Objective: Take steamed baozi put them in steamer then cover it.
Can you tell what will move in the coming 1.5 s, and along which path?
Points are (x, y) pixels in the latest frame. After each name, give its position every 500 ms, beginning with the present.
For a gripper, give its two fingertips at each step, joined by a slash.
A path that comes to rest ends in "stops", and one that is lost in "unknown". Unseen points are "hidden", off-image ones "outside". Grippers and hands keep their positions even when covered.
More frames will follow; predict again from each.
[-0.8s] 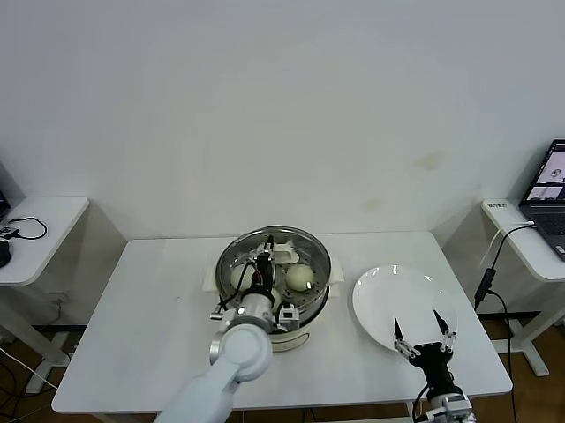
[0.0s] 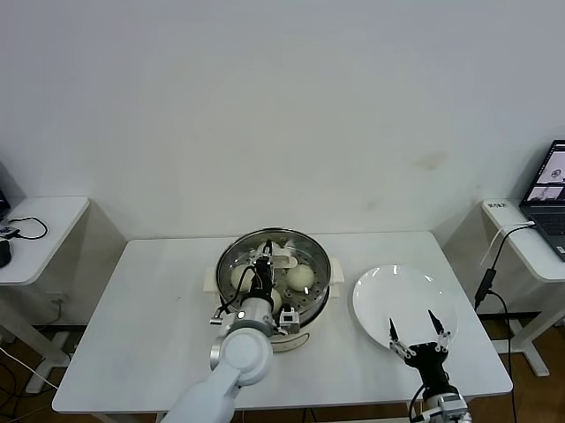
robot's left gripper: (272, 240)/(272, 242) (270, 235)/(273, 249) (256, 243)/(267, 270) (187, 269)/(226, 288)

